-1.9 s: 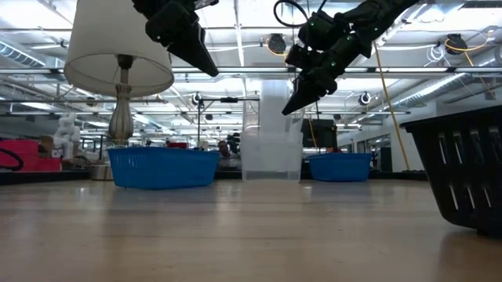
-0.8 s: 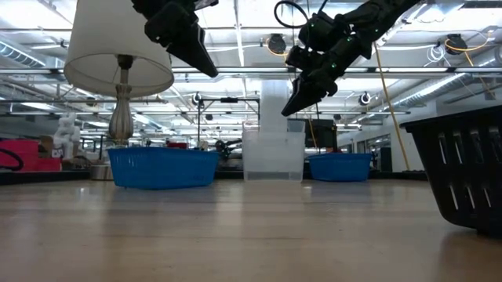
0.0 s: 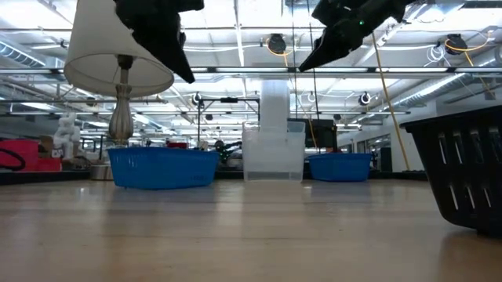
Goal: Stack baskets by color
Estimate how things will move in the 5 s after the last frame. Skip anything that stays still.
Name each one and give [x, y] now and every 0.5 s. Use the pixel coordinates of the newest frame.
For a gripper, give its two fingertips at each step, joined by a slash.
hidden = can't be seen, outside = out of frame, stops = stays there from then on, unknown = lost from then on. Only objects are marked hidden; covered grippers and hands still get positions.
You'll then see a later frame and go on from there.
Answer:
blue plastic basket: [163, 168] [163, 168] [163, 168] [184, 145] [205, 116] [214, 99] [220, 94] [221, 83] [222, 73] [246, 71] [293, 66]
robot's left gripper: [194, 82]/[193, 80] [155, 129]/[147, 131] [147, 150]/[136, 155] [152, 155]/[150, 156] [208, 96]/[208, 96] [218, 84]/[218, 84] [223, 79]/[223, 79] [235, 61]/[235, 61] [238, 49]/[239, 52] outside [208, 9]/[211, 8]
robot's right gripper: [303, 68]/[300, 70] [311, 66]/[309, 69] [310, 57]/[306, 61] [298, 34]/[294, 39] [282, 17]/[282, 19] [248, 35]/[248, 35] [241, 65]/[241, 61] [243, 67]/[242, 64] [243, 67]/[243, 67] [267, 65]/[267, 65] [315, 52]/[315, 52]

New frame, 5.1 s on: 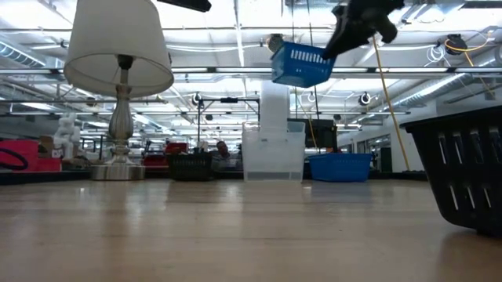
blue plastic basket: [303, 65] [318, 86] [324, 105] [329, 124] [335, 140] [336, 142] [336, 145] [338, 150] [340, 154] [340, 154] [340, 164]
robot's right gripper: [323, 55]/[323, 55] [335, 79]/[335, 78] [344, 102]/[343, 102] [351, 120]/[351, 120] [354, 132]/[353, 131] [355, 133]/[355, 133] [357, 135]/[356, 135] [357, 137]/[355, 136] [356, 136]/[353, 134] [354, 135]/[351, 131] [343, 94]/[344, 91]

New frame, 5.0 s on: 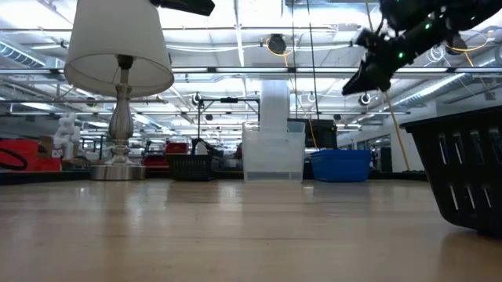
black plastic basket: [475, 169] [475, 169] [475, 169] [475, 169] [475, 169] [470, 169] [465, 169] [441, 169] [423, 169] [424, 169] [353, 109]
robot's left gripper: [212, 12]/[215, 8] outside outside [400, 6]/outside [478, 43]/[460, 46] [473, 107]/[455, 119] [439, 125]/[437, 126] [362, 117]/[361, 118] [365, 126]/[351, 133] [377, 145]/[369, 150] [295, 86]/[294, 87]
robot's right gripper: [343, 94]/[344, 91] [338, 53]/[339, 52] [335, 45]/[336, 45] [335, 43]/[335, 43] [333, 37]/[334, 36] [333, 36]/[333, 36] [333, 36]/[333, 36] [331, 31]/[331, 31] [327, 34]/[326, 35] [326, 34]/[326, 34] outside

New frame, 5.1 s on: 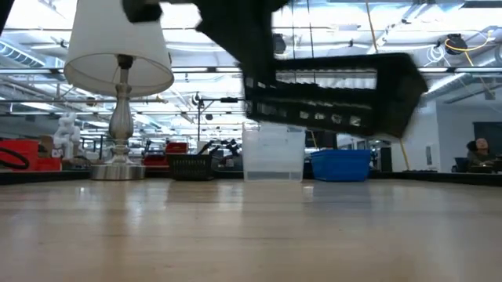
black plastic basket: [335, 94] [306, 81] [278, 69] [249, 56] [253, 56] [262, 49] [264, 48] [266, 47] [260, 52] stops
robot's left gripper: [273, 78]/[272, 79] [208, 71]/[207, 71] [194, 66]/[193, 67] [203, 65]/[202, 65] [206, 61]/[204, 62] [221, 51]/[217, 53] [224, 19]/[223, 11] outside [252, 14]/[254, 20] [259, 42]/[263, 49] [260, 44]/[261, 47]
robot's right gripper: outside outside outside [301, 28]/[287, 30] [300, 40]/[294, 41] [297, 34]/[297, 34] [295, 23]/[295, 23] [284, 39]/[284, 39] [271, 49]/[271, 48] stops

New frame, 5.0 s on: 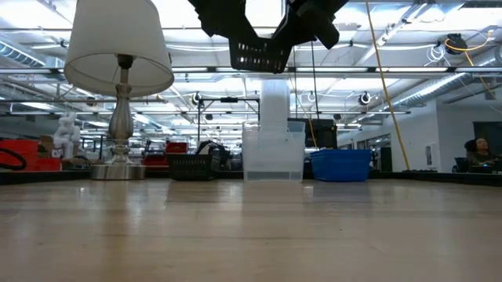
black plastic basket: [260, 53] [256, 64] [245, 70] [232, 58] [222, 83] [216, 104] [208, 120] [203, 125] [201, 128] [197, 136] [195, 141]
robot's left gripper: [260, 44]/[261, 47] [256, 51]/[257, 52] [245, 62]/[245, 63] [228, 36]/[228, 36] [213, 73]/[213, 73] [207, 98]/[206, 98] [202, 108]/[202, 109] [197, 113]/[197, 113] [196, 120]/[195, 120] [194, 126]/[194, 126] [190, 130]/[190, 131]
robot's right gripper: [271, 49]/[271, 49] [269, 47]/[268, 44] [278, 13]/[274, 8] outside outside outside outside outside outside stops

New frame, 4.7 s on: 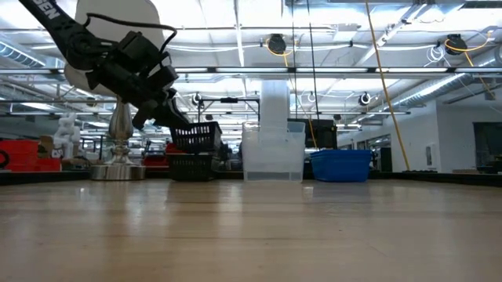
black plastic basket: [195, 139] [195, 143] [194, 148] [192, 153] [191, 156] [191, 156] [191, 156] [191, 159] [191, 162] stops
robot's left gripper: [192, 128]/[192, 128] [191, 132]/[191, 133] [191, 136]/[191, 137] [191, 142]/[191, 142] [191, 141]/[189, 145] [195, 129]/[194, 136] [192, 134]/[192, 134] [188, 139]/[188, 139] [187, 140]/[187, 140] [187, 146]/[187, 146] [193, 148]/[193, 149]

